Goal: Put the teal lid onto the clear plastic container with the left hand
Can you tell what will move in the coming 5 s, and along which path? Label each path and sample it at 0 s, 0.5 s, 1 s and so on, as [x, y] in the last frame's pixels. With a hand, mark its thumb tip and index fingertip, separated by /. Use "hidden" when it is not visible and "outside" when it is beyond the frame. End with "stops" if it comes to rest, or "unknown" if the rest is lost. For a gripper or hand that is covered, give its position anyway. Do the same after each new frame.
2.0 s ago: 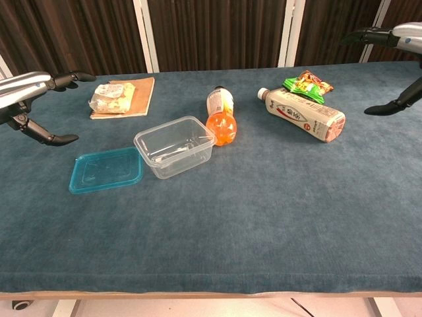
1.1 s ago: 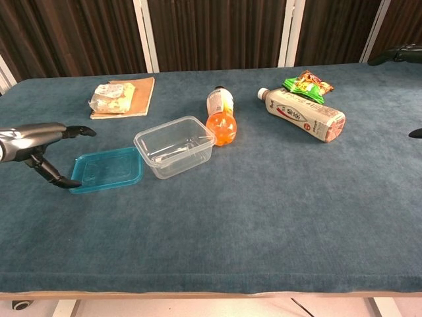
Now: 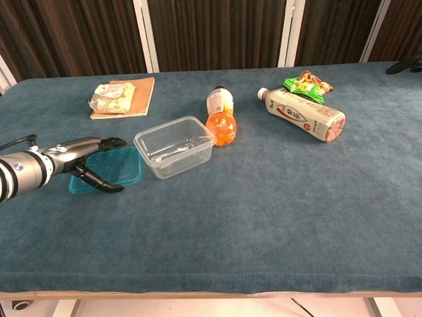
teal plastic lid: [106, 170] [105, 169] [102, 166] [84, 168] [75, 149] [88, 102] [140, 104] [168, 117] [180, 125] [178, 133] [183, 138]
left robot hand: [124, 188]/[127, 143] [125, 188]/[125, 142] [119, 186]/[118, 141] [102, 187]/[104, 147] [89, 172]/[98, 133] [106, 119]/[102, 83] [161, 120]/[144, 80] [191, 132]/[167, 85] [205, 134]/[177, 93] [207, 134]/[180, 96] [212, 146]/[192, 97]
right robot hand: [421, 147]/[386, 73] [421, 148]/[389, 73] [421, 148]/[389, 73] [421, 151]/[386, 76] [421, 151]/[383, 77] [421, 149]/[386, 74] [421, 144]/[396, 70] [421, 142]/[404, 67] [421, 139]/[412, 65] outside [421, 138]/[417, 63]

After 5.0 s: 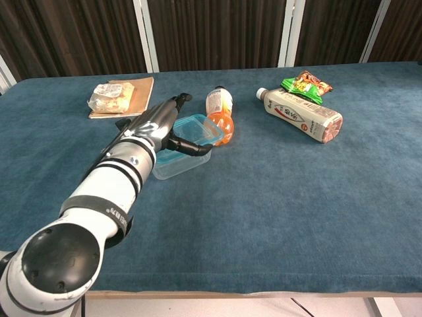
teal plastic lid: [183, 138] [183, 139] [183, 139] [183, 139] [181, 138] [177, 137] [177, 137] [176, 138] stops
left robot hand: [212, 146]/[192, 97] [203, 144]/[191, 85] [200, 144]/[187, 85] [208, 146]/[193, 87] [207, 148]/[191, 92] [208, 147]/[192, 92] [214, 151]/[199, 94] [224, 165]/[214, 103] [226, 173]/[218, 109] [224, 176]/[217, 112] [220, 174]/[214, 109]

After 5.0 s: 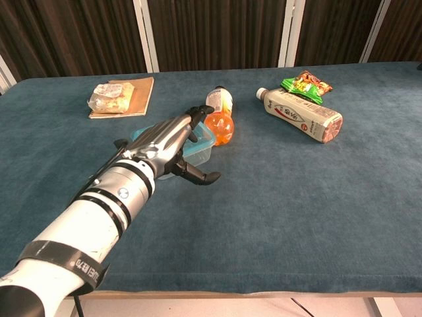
left robot hand: [220, 174]/[214, 109] [210, 129]/[199, 96] [196, 133]/[187, 100] [195, 145]/[189, 110] [190, 112]/[183, 76] [177, 117]/[173, 87] [196, 127]/[194, 96] [194, 134]/[192, 104] [194, 122]/[194, 88] [158, 126]/[159, 92] [166, 138]/[168, 104]
right robot hand: [421, 143]/[417, 69] [421, 142]/[419, 67] [421, 147]/[415, 73] [421, 149]/[411, 74] [421, 145]/[417, 71] [421, 147]/[419, 73] outside outside outside [421, 153]/[411, 79] [421, 154]/[410, 80]

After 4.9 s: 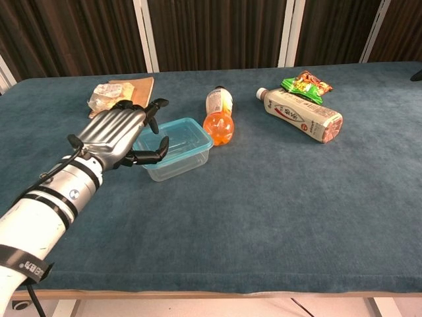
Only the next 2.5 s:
left robot hand: [167, 137]/[168, 102] [164, 142]/[166, 108] [164, 144]/[164, 112] [163, 145]/[163, 114] [150, 135]/[152, 103] [98, 102]/[102, 59]

